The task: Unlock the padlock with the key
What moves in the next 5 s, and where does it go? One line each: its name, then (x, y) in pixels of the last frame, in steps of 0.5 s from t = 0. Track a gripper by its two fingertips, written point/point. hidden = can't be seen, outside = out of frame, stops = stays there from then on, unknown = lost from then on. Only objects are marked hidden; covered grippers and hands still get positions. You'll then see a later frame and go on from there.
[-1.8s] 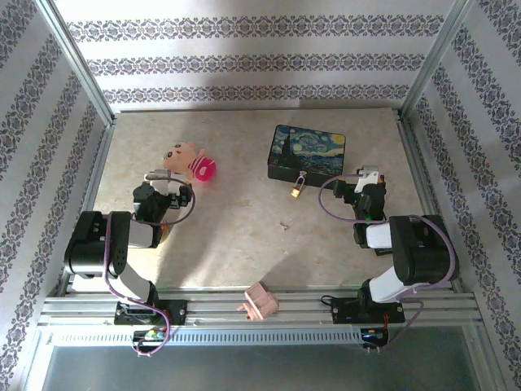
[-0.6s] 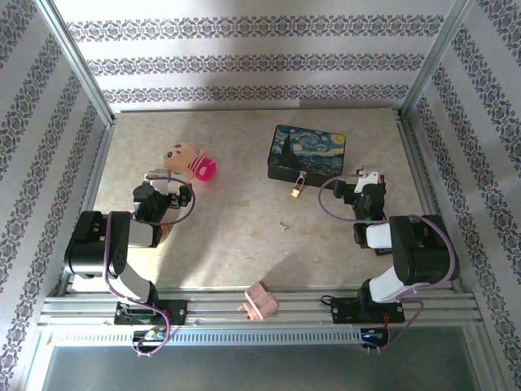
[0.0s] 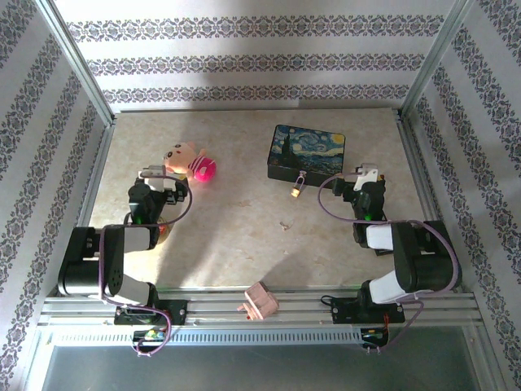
robot's left gripper: (154, 175)/(181, 176) (140, 170)/(170, 168) (153, 174)/(183, 174) (175, 179)/(203, 182) (176, 184)/(202, 182) (178, 187)/(204, 184) (178, 188)/(204, 184) (179, 190)/(204, 186) (180, 187)/(205, 182) (187, 183)/(211, 180) (198, 179)/(216, 173)
robot's right gripper: (341, 175)/(369, 177) (341, 168)/(371, 171) (328, 180)/(359, 181) (308, 194)/(337, 193) (290, 212)/(306, 211) (286, 223)/(296, 222) (284, 227)/(291, 226) (285, 228)/(287, 228) (286, 223)/(286, 223) (286, 207)/(286, 207) (283, 192)/(283, 192)

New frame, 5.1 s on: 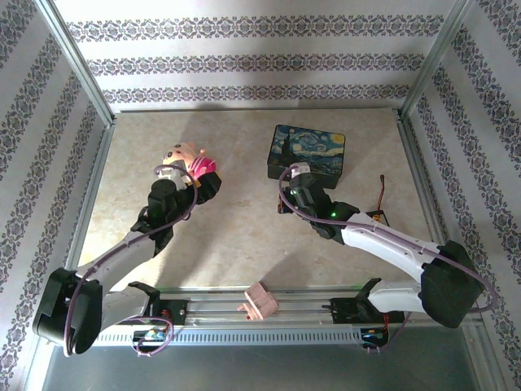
small silver key: hidden hidden hidden (274, 189) (274, 190) (273, 192) (272, 194) (269, 203) hidden hidden hidden
robot's left gripper: (201, 182)/(218, 175) (228, 185)/(238, 179) (258, 189)/(264, 189) (269, 188)/(276, 195) (280, 185)/(280, 185) (274, 192)/(274, 192) (273, 197)/(273, 197) (269, 203)/(269, 203) (267, 212)/(267, 212) (264, 220)/(264, 220) (263, 222)/(263, 222)
robot's right gripper: (283, 190)/(283, 190) (279, 184)/(279, 184) (279, 180)/(279, 180) (278, 177)/(278, 177) (276, 179)/(276, 179) (274, 185)/(274, 185) (274, 189)/(274, 189) (277, 188)/(277, 188) (260, 203)/(265, 199) (257, 212)/(261, 208) (259, 217)/(261, 214)

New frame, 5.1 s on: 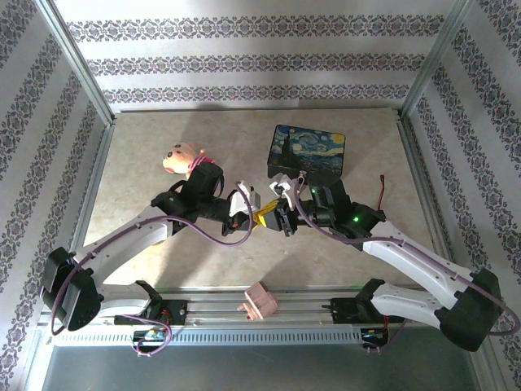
small silver key: hidden hidden hidden (268, 185) (267, 181) (265, 181) (265, 182) (260, 188) (253, 197) (251, 196) (251, 190)
robot's left gripper: (263, 222)/(263, 222) (262, 223)/(262, 223) (260, 211)/(261, 222) (248, 190)/(253, 202) (255, 178)/(259, 185) (261, 179)/(263, 182) (263, 181)/(263, 181) (250, 200)/(250, 200) (250, 207)/(250, 207) (249, 192)/(249, 192) (253, 184)/(253, 184)
robot's right gripper: (259, 216)/(260, 214) (258, 216)/(258, 216) (262, 210)/(262, 210) (274, 190)/(274, 190) (275, 179)/(275, 179) (272, 181)/(272, 181) (270, 181)/(270, 181) (275, 187)/(282, 181) (267, 188)/(271, 189) (262, 183)/(266, 188) (251, 183)/(256, 192)

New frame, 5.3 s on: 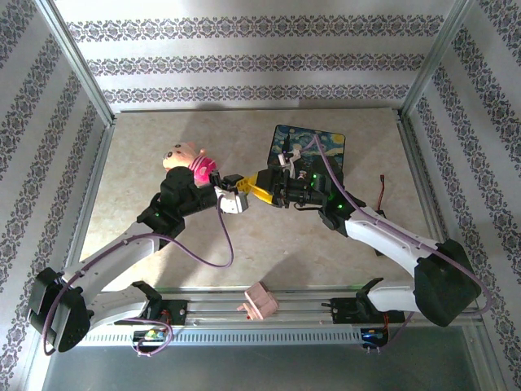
small silver key: (252, 186) (253, 186) (253, 186) (253, 185) (253, 184) (261, 180) (263, 173) (259, 168) (256, 168) (252, 169) (249, 170)
robot's left gripper: (252, 182)/(252, 182) (252, 185)/(252, 185) (252, 185)/(252, 185) (252, 184)/(252, 184) (252, 185)/(252, 185) (244, 170)/(250, 182) (241, 162)/(252, 170) (251, 171)/(258, 172) (251, 165)/(255, 165) (255, 163)/(255, 163) (247, 165)/(247, 165)
robot's right gripper: (249, 181)/(253, 189) (255, 177)/(256, 180) (255, 176)/(256, 179) (254, 178)/(255, 181) (253, 180)/(253, 180) (264, 176)/(264, 176) (268, 169)/(268, 169) (263, 165)/(263, 165) (261, 164)/(261, 164) (260, 165)/(260, 165) (269, 172)/(274, 171)

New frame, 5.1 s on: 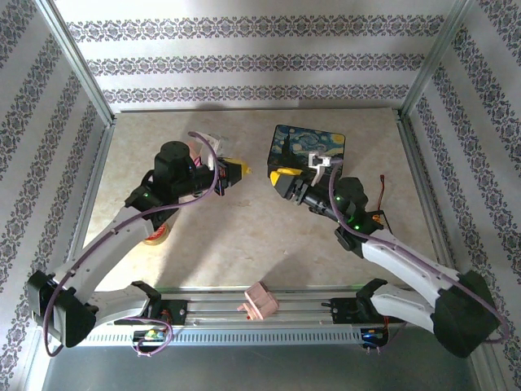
small silver key: (248, 170) (252, 193) (252, 199) (252, 198) (252, 198) (252, 198) (252, 198) (253, 197) (265, 185) (306, 168) (350, 155)
robot's left gripper: (246, 167)/(246, 167) (251, 190)/(251, 190) (253, 195)/(253, 195) (253, 196)/(253, 196) (253, 196)/(253, 196) (253, 196)/(253, 196) (252, 196)/(252, 196) (252, 195)/(252, 195) (241, 166)/(256, 186) (221, 155)/(247, 159) (240, 158)/(264, 157)
robot's right gripper: (272, 174)/(277, 172) (269, 198)/(271, 191) (256, 198)/(257, 193) (253, 201)/(254, 197) (252, 202)/(252, 199) (252, 203)/(253, 199) (252, 202)/(253, 200) (253, 201)/(253, 201) (269, 188)/(269, 188) (309, 170)/(309, 170) (353, 160)/(353, 160)

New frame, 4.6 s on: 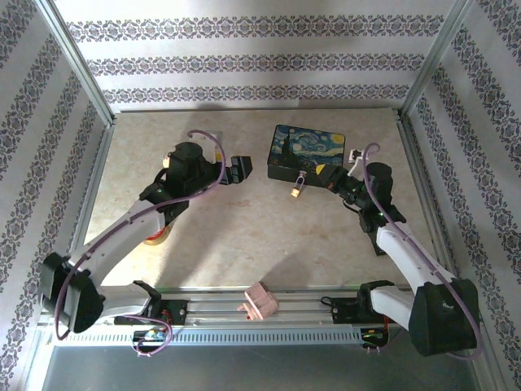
small silver key: (315, 165) (359, 153) (345, 154) (330, 155) (316, 156) hidden hidden hidden hidden (331, 204) (331, 204)
Starry Night tin box: (306, 156) (306, 156) (298, 158) (289, 160) (281, 161) (270, 167) (259, 173) stops
brass padlock: (297, 188) (297, 188) (294, 189) (291, 190) (287, 191) (279, 197) (271, 202) hidden hidden hidden hidden
robot's left gripper: (224, 156)/(250, 159) (246, 156)/(269, 154) (262, 158)/(283, 155) (264, 157)/(278, 155) (245, 174)/(259, 171) (226, 189)/(242, 185) (209, 186)/(233, 179) (212, 195)/(238, 193) (237, 213)/(265, 215) (254, 210)/(272, 209) (250, 210)/(265, 209)
robot's right gripper: (318, 168)/(318, 168) (359, 157)/(359, 157) (355, 162)/(355, 162) (340, 156)/(340, 156) (319, 157)/(319, 157) (300, 164)/(300, 164) (306, 165)/(306, 165) (321, 178)/(321, 178) (332, 193)/(332, 193) (332, 209)/(332, 209) (333, 208)/(333, 208)

